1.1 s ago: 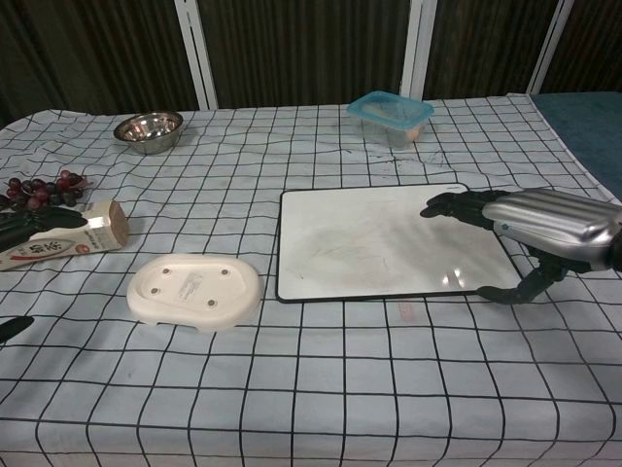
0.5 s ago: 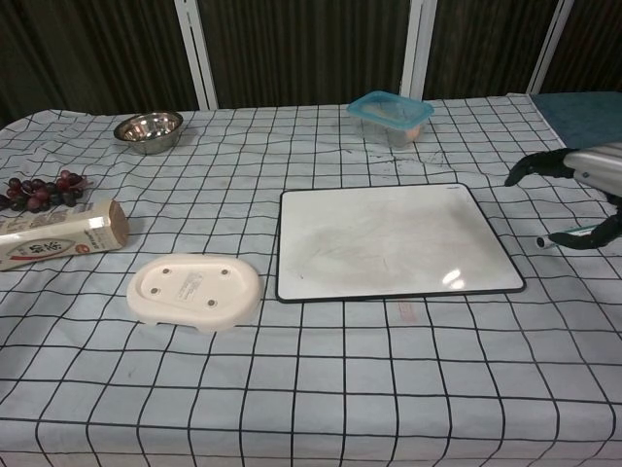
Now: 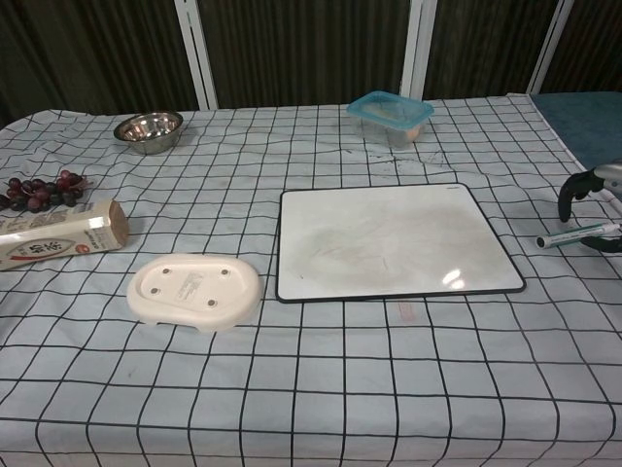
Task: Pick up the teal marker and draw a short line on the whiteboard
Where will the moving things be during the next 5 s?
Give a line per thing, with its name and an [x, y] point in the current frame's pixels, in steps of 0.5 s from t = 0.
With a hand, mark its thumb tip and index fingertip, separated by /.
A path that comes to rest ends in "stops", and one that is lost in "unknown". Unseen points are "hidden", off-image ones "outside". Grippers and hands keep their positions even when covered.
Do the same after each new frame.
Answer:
teal marker: [580, 234] [581, 234] [584, 235] [585, 237] [586, 240] [584, 242] [570, 229] [505, 159] [418, 183] [415, 196] [426, 200]
right robot hand: [581, 240]/[565, 220] [573, 243]/[563, 229] [569, 242]/[562, 232] [570, 245]/[564, 234] [570, 249]/[565, 238] [569, 252]/[563, 240] [557, 237]/[553, 225] [500, 159]/[502, 147] [408, 179]/[412, 170] [403, 192]/[407, 184] [415, 196]/[419, 187]

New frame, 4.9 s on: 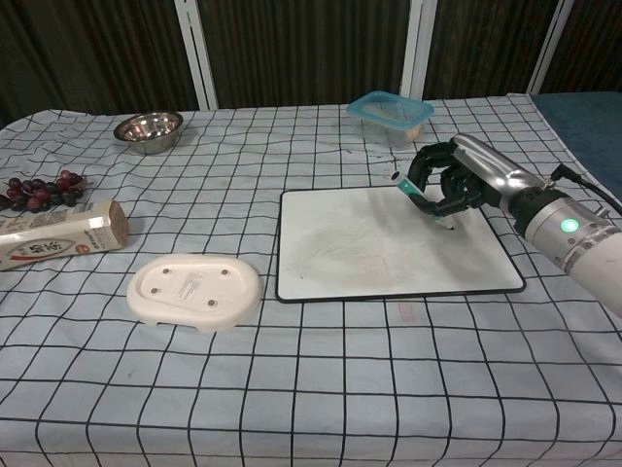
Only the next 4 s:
teal marker: [422, 199] [443, 201] [433, 191] [419, 204] [426, 211] [452, 208] [480, 189] [570, 230] [563, 208]
right robot hand: [410, 196]/[415, 187] [432, 197]/[436, 189] [422, 188]/[427, 179] [409, 202]/[413, 192] [415, 208]/[419, 199] [440, 205]/[444, 196] [469, 185]/[473, 176] [556, 235]/[551, 224] [607, 244]/[559, 171]

